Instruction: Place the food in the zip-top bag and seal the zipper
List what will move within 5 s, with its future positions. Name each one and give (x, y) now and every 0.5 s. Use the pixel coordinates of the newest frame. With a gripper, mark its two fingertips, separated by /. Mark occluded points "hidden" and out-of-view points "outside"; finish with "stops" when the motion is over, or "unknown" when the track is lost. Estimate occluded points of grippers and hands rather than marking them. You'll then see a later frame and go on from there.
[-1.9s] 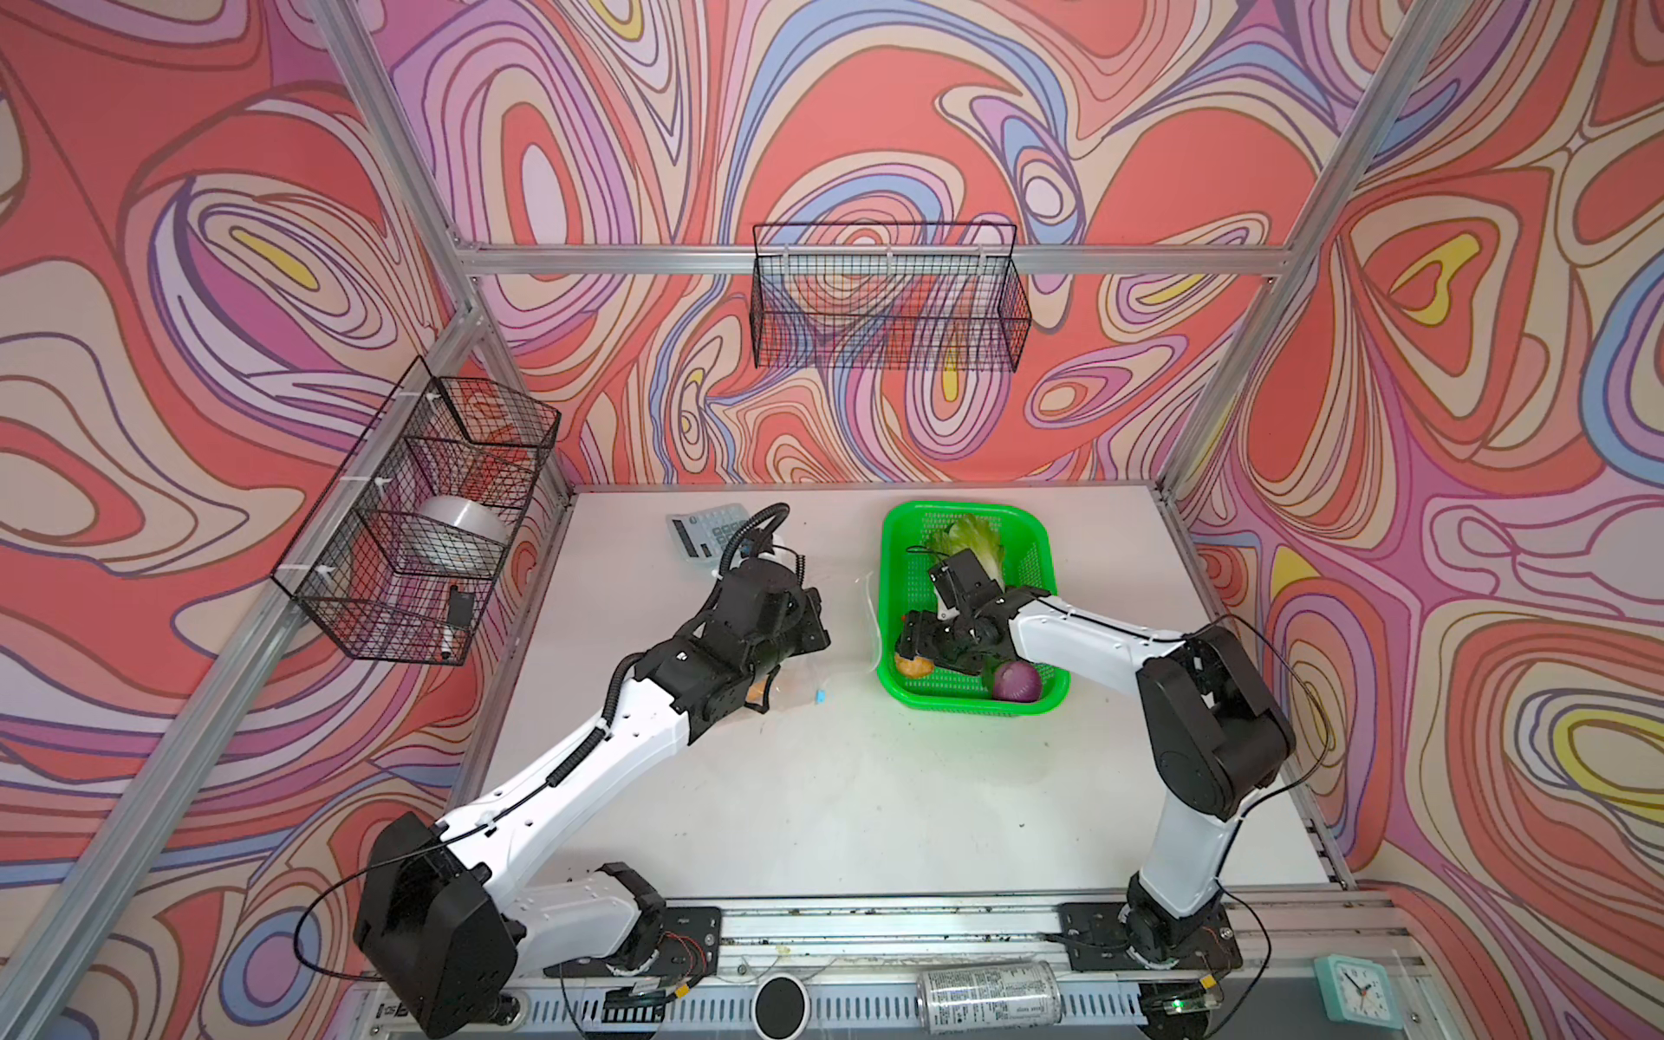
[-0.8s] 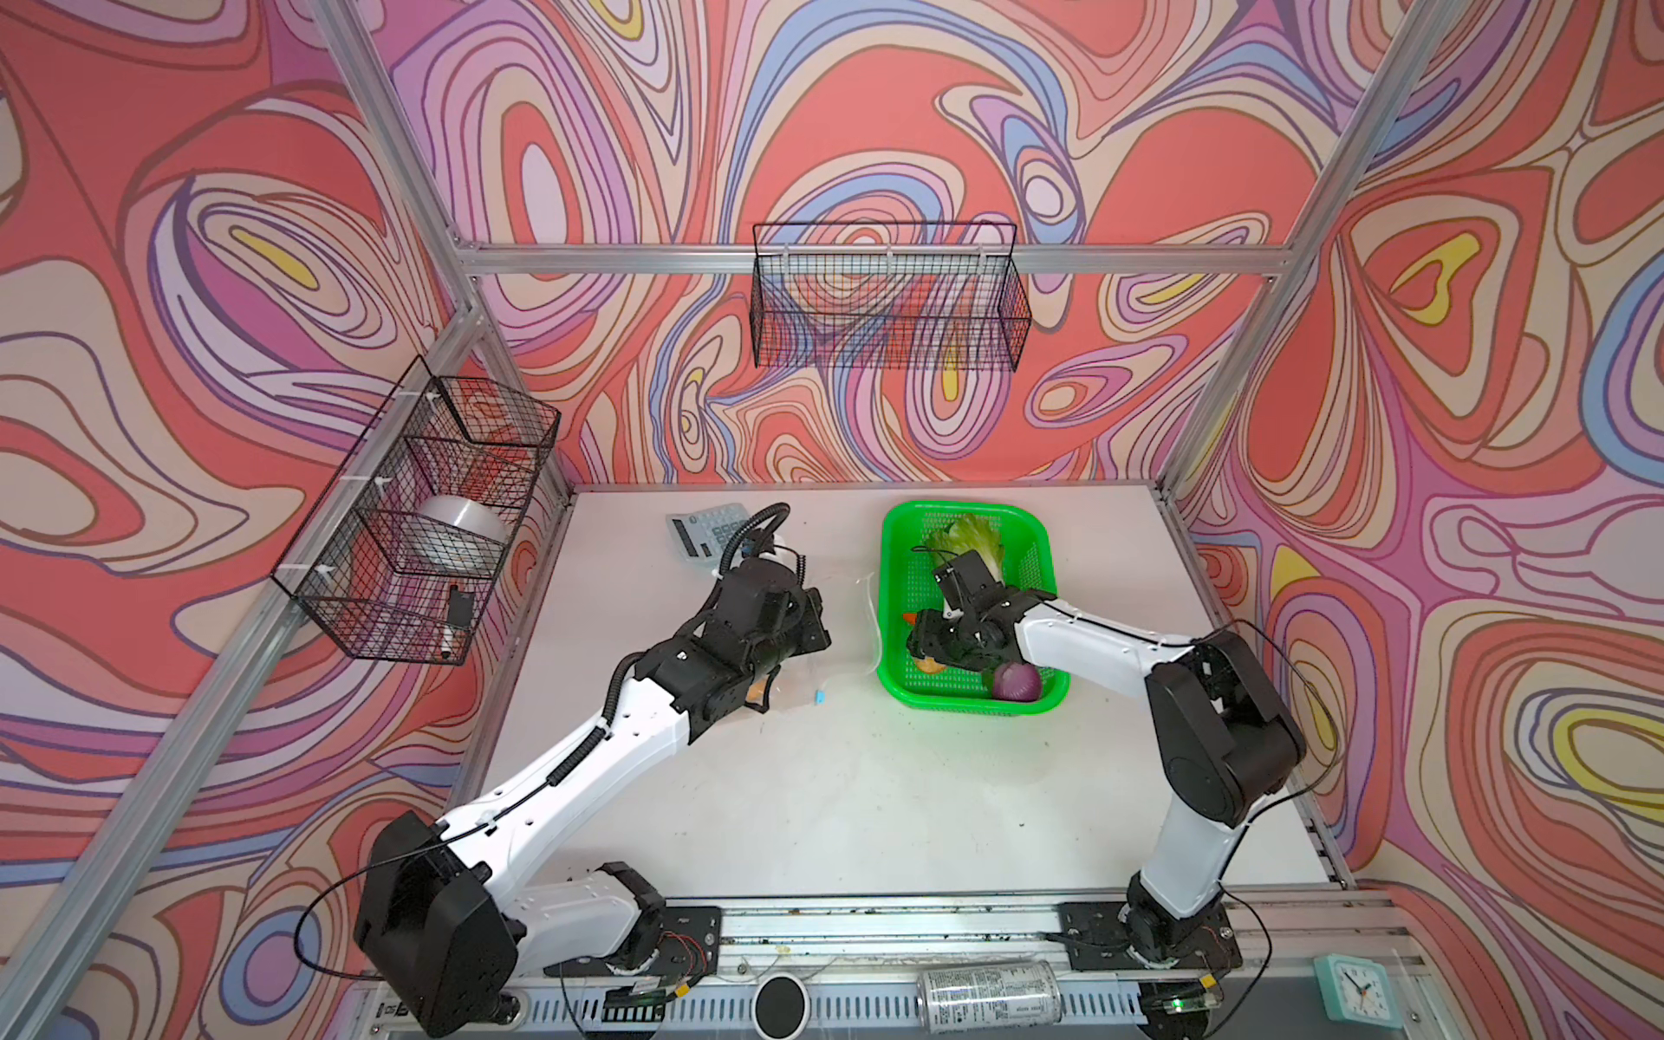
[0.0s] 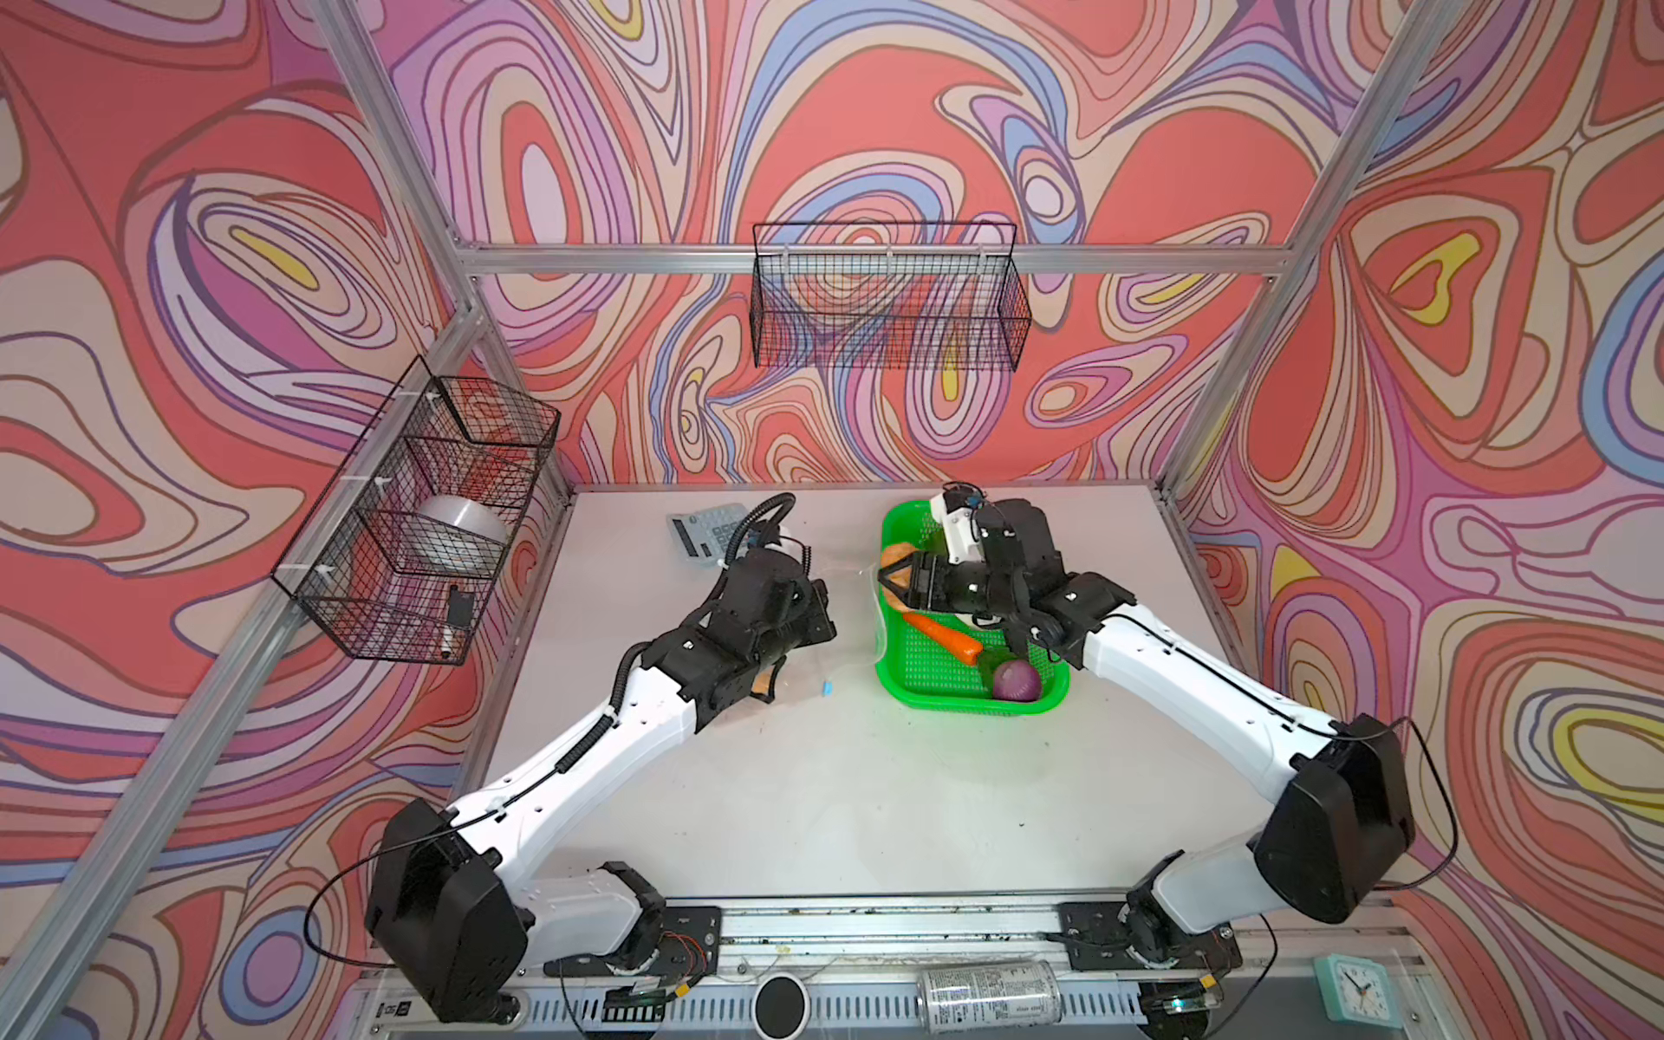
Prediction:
round orange-brown food: (900, 567) (848, 595) (837, 632) (819, 655) (789, 664) stops
orange carrot: (941, 637) (941, 637) (941, 637) (941, 637) (941, 637) (941, 637) (941, 637) (941, 637) (943, 637) (949, 615) (950, 564)
robot's right gripper: (881, 576)/(910, 579) (828, 602)/(854, 605) (812, 625)/(838, 628) (810, 624)/(849, 626) (835, 600)/(878, 599) (927, 608)/(974, 595) (925, 637)/(961, 616) (926, 647)/(955, 626) (932, 646)/(948, 634) (931, 620)/(945, 611) (936, 549)/(953, 548)

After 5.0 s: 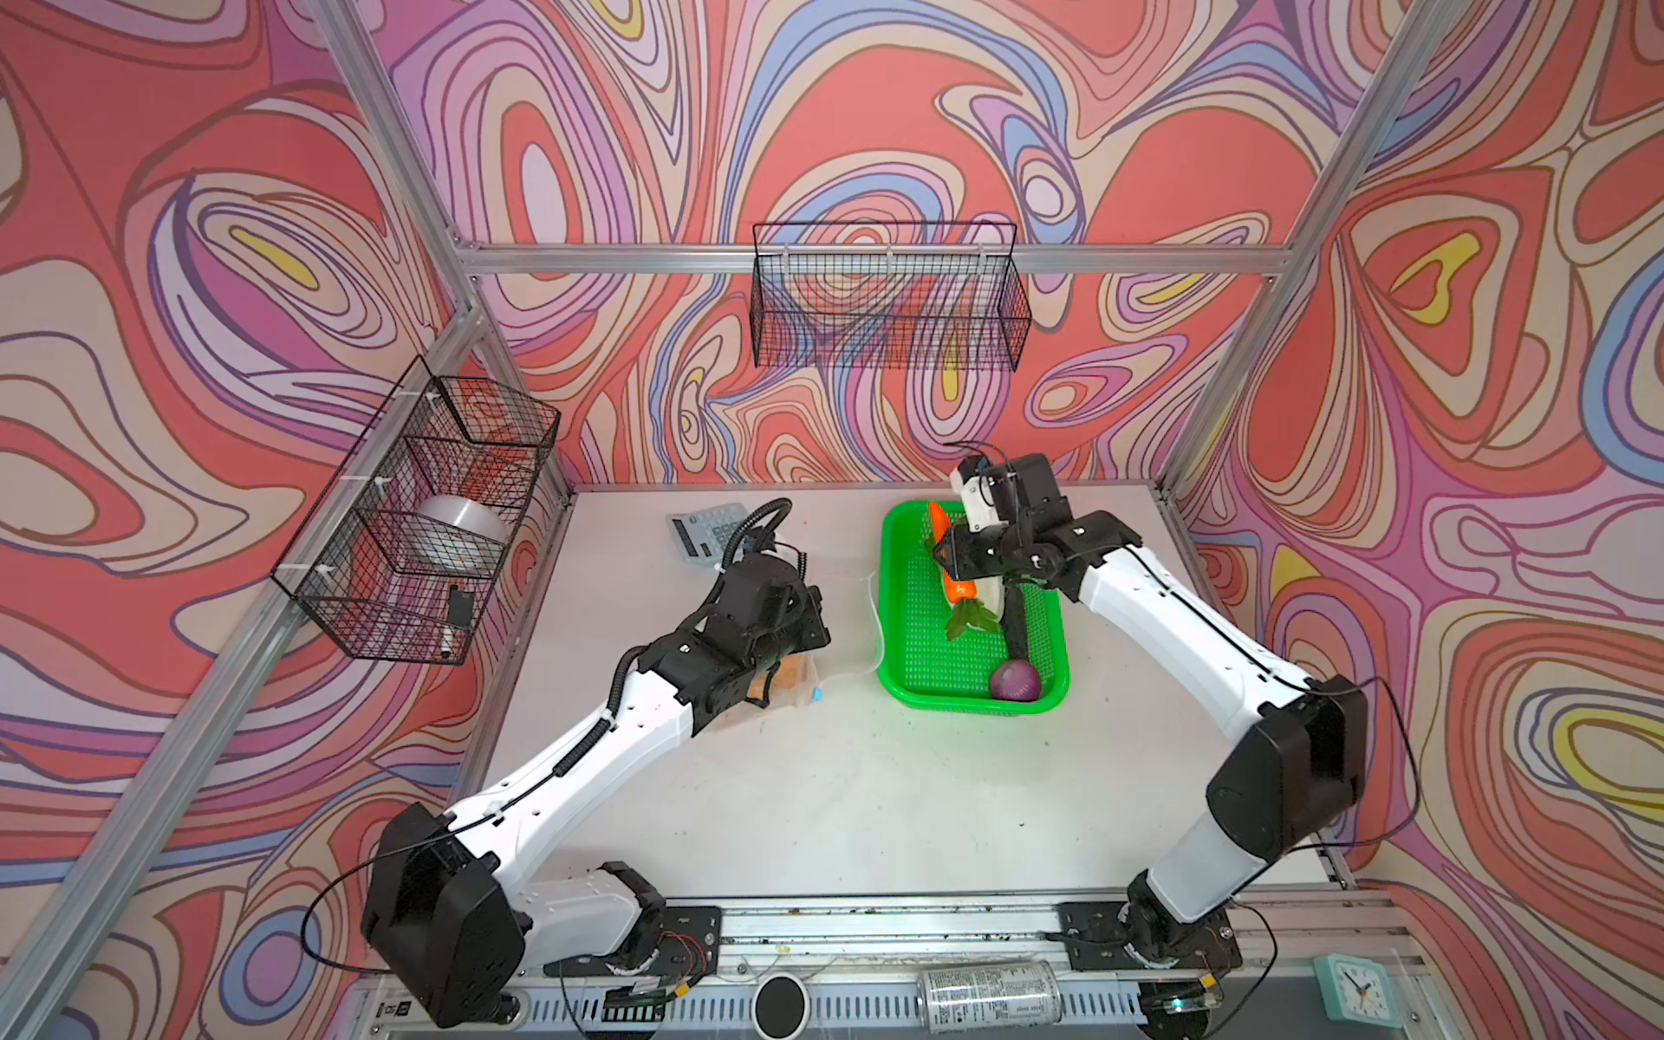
orange carrot: (954, 564) (897, 567) (865, 565) (847, 593) (839, 597) (832, 593) (827, 593) (824, 595) (806, 607) (777, 649) (767, 662)
clear zip-top bag: (798, 650) (798, 650) (796, 650) (794, 648) (793, 643) (793, 638) (793, 634) (798, 619) (803, 597) (792, 608) (790, 613)
robot's left gripper: (817, 604)/(818, 604) (824, 593)/(824, 593) (827, 585)/(828, 585) (822, 579)/(823, 579) (818, 574)/(819, 574) (805, 566)/(806, 566) (801, 567)/(801, 567) (789, 568)/(790, 568) (733, 566)/(733, 566) (734, 559)/(735, 559) (744, 558)/(744, 558)
robot's right gripper: (936, 554)/(953, 552) (888, 549)/(902, 552) (863, 536)/(874, 541) (831, 586)/(844, 589) (813, 593)/(847, 594) (827, 573)/(858, 570) (860, 576)/(887, 576) (862, 579)/(863, 579) (838, 541)/(838, 541) (848, 543)/(849, 543) (854, 553)/(870, 554)

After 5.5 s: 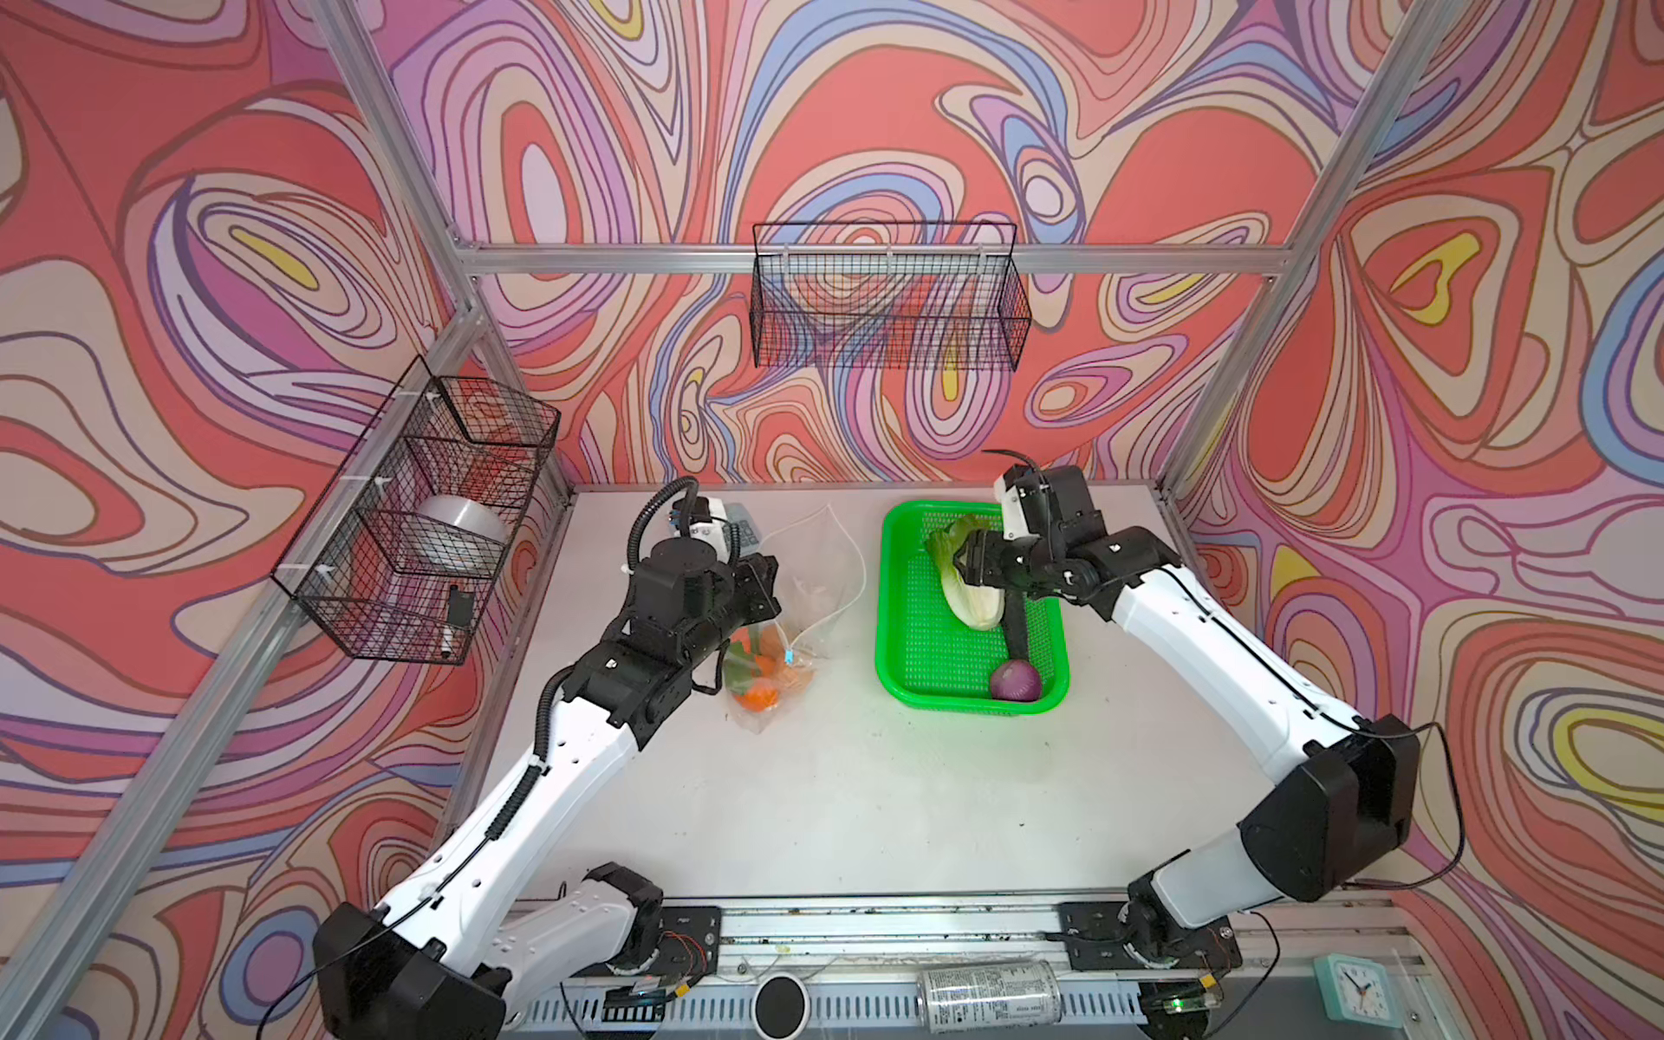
purple onion: (1017, 681) (1017, 681) (1017, 681) (992, 679) (982, 679) (981, 680) (982, 684) (981, 686) (977, 684) (977, 661) (939, 618)
robot's right gripper: (954, 559)/(992, 564) (987, 645)/(1034, 644) (984, 682)/(1037, 680) (961, 680)/(1010, 681) (958, 676)/(999, 678) (967, 646)/(993, 648) (954, 648)/(1011, 652) (953, 687)/(1013, 690) (954, 694)/(1003, 697) (953, 658)/(997, 661) (930, 563)/(971, 568)

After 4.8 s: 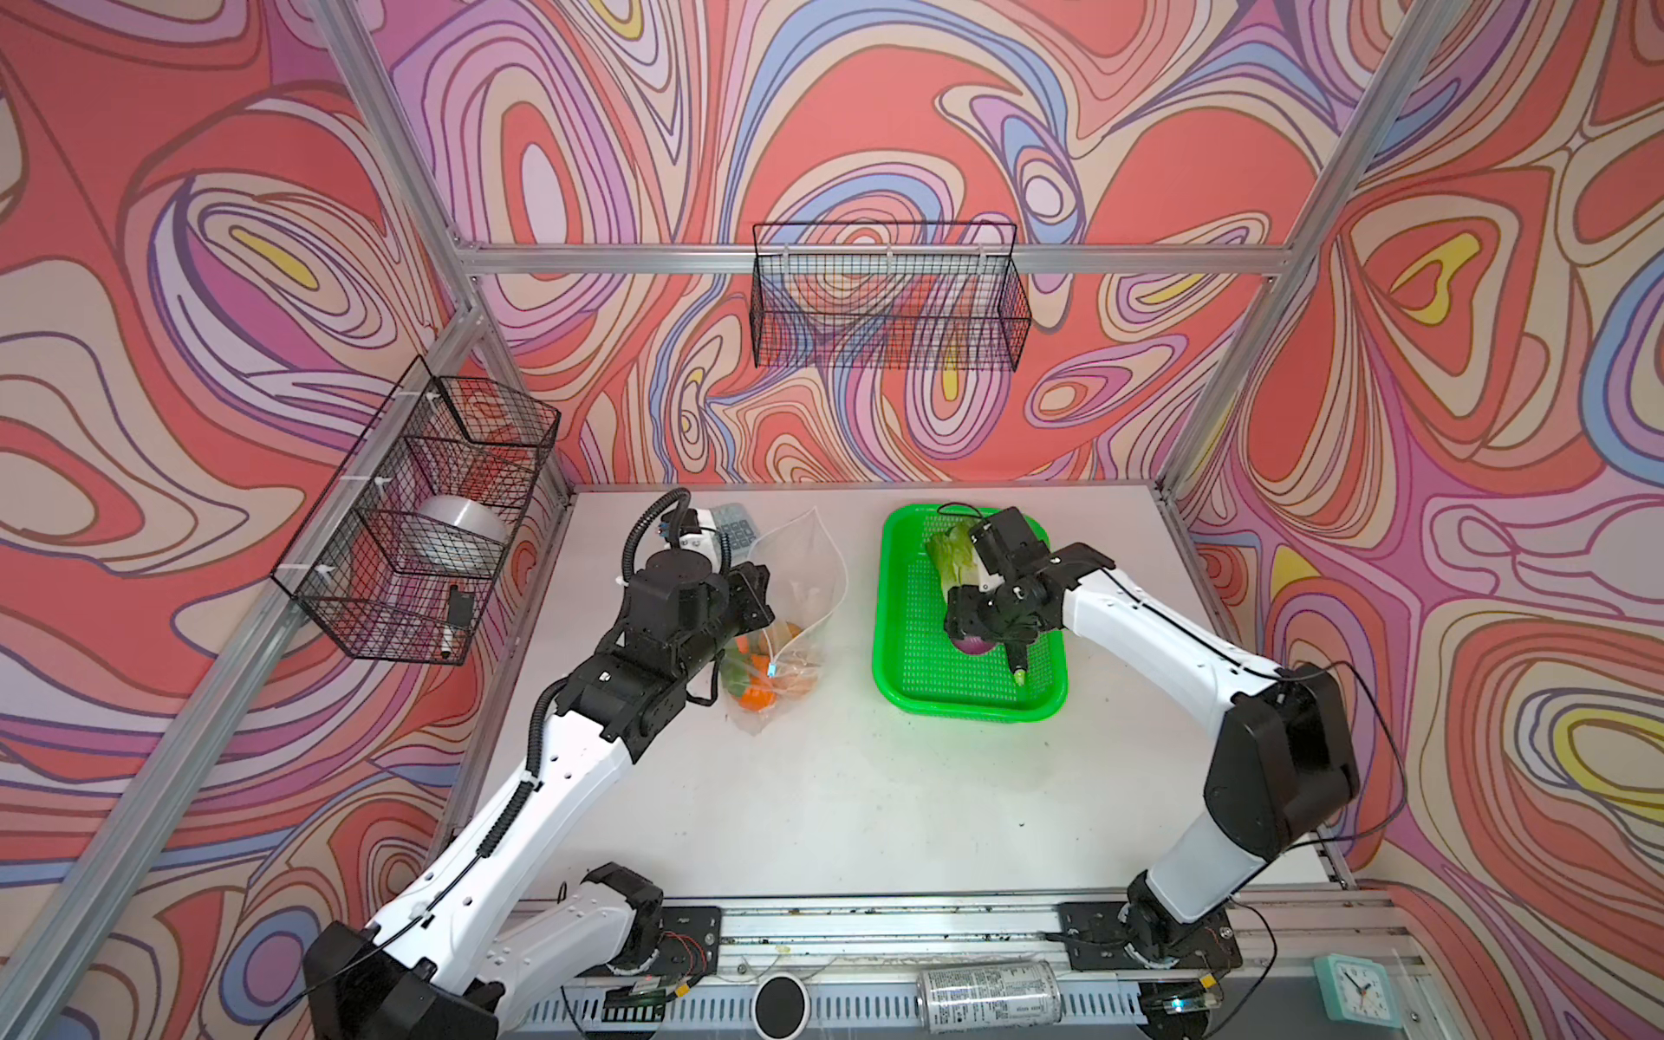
purple onion: (972, 632) (888, 597) (803, 562) (793, 593) (762, 647) (760, 647) (759, 647) (755, 649) stops
robot's right gripper: (948, 627)/(991, 630) (858, 512)/(894, 511) (782, 564)/(818, 556) (772, 593)/(814, 579) (774, 577)/(828, 561) (889, 506)/(947, 505) (982, 590)/(1025, 590) (1002, 640)/(1026, 638) (997, 647)/(1030, 644) (981, 644)/(1012, 648) (989, 621)/(1021, 627)

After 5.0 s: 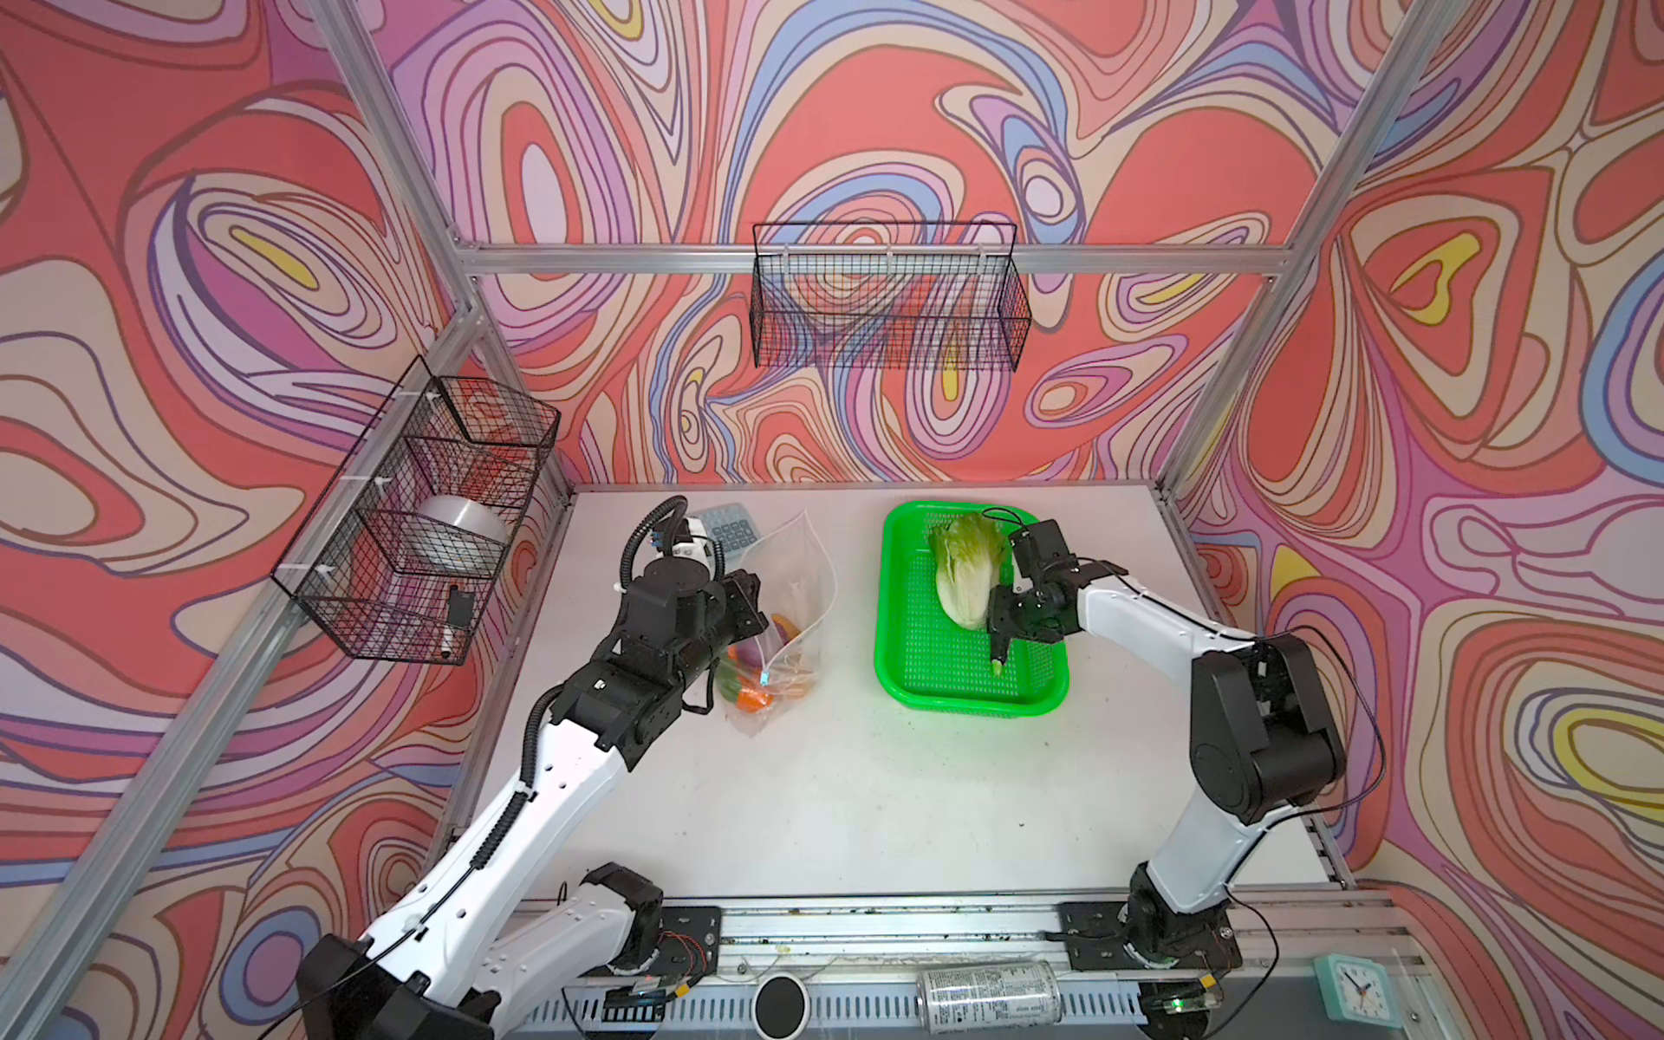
dark eggplant: (1001, 627) (1009, 627) (1004, 597) (991, 531) (890, 499) (796, 516) (775, 567) (787, 593) (784, 616) stops
robot's right gripper: (989, 621)/(1021, 627) (995, 642)/(1028, 646) (1007, 621)/(1026, 623) (995, 554)/(1014, 557) (864, 503)/(883, 501) (775, 538)/(792, 532) (766, 593)/(784, 586) (764, 603)/(798, 591) (769, 594)/(815, 577) (901, 517)/(966, 513) (965, 546)/(1023, 551)

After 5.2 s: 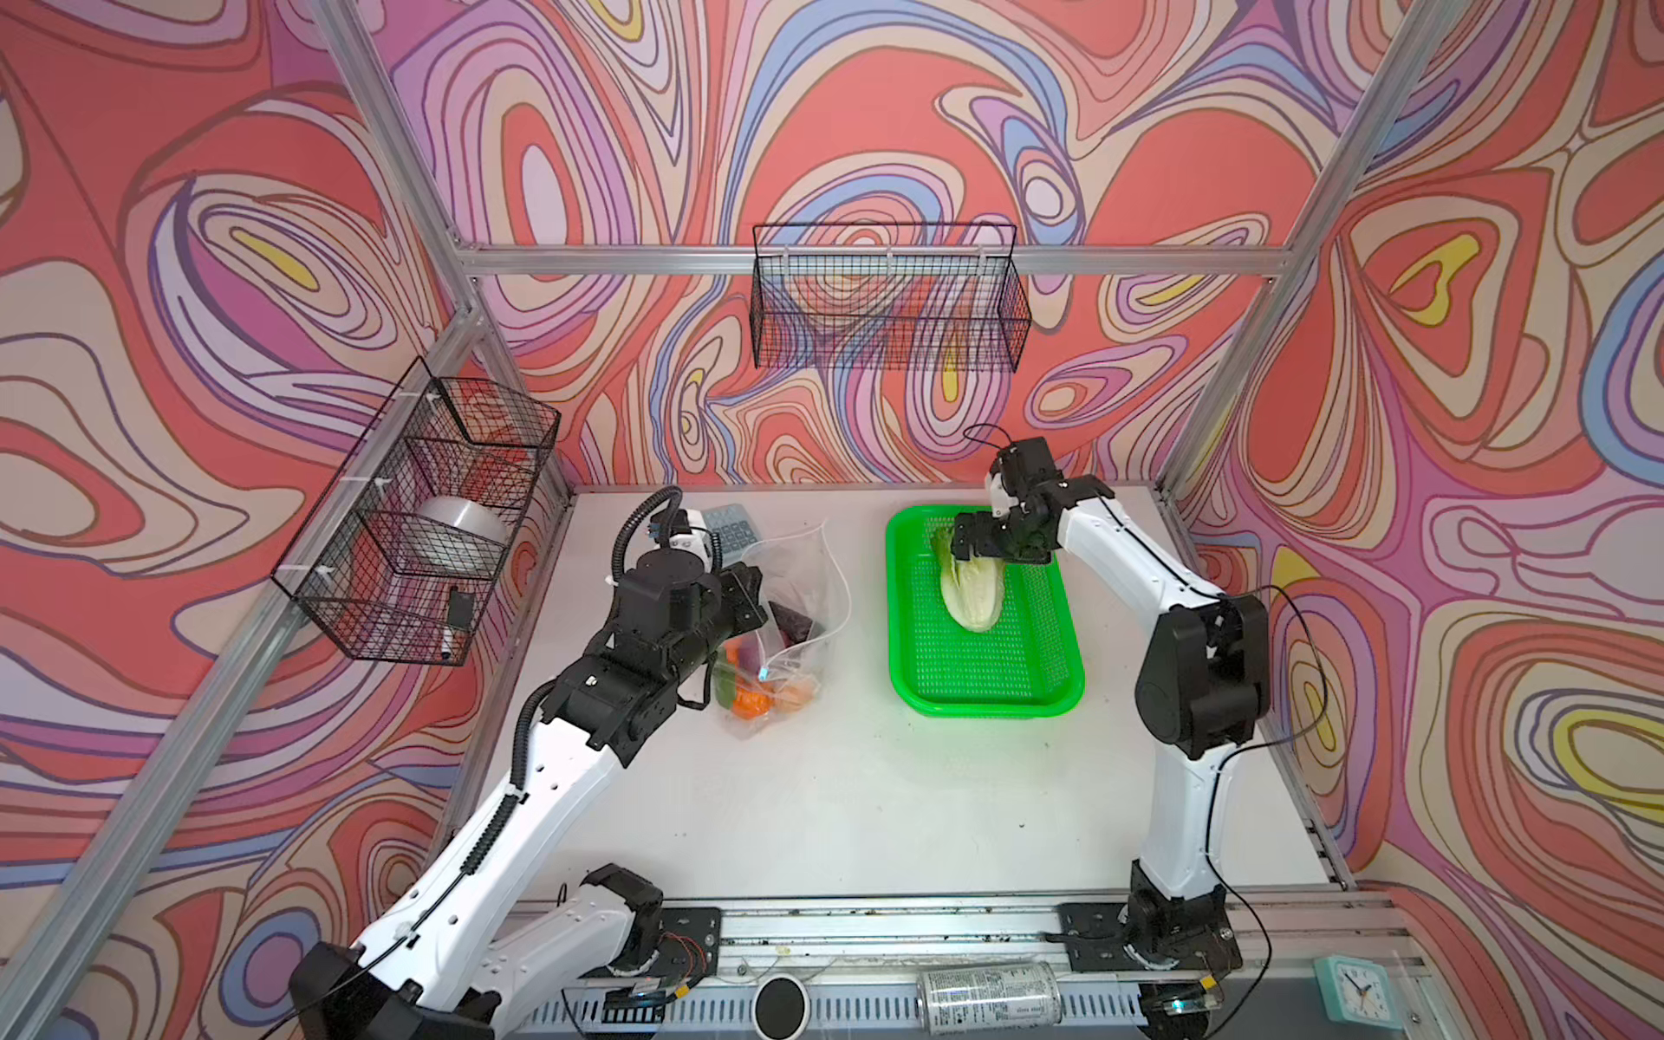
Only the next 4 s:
napa cabbage: (970, 575) (971, 575) (972, 573) (971, 573) (967, 575) (952, 532) (937, 487) (836, 502) (815, 525)
robot's right gripper: (955, 548)/(1010, 552) (949, 561)/(1003, 564) (941, 566)/(995, 567) (939, 572)/(991, 570) (935, 587)/(989, 577) (941, 563)/(983, 560) (932, 476)/(972, 481) (811, 497)/(843, 488) (787, 519)/(816, 505)

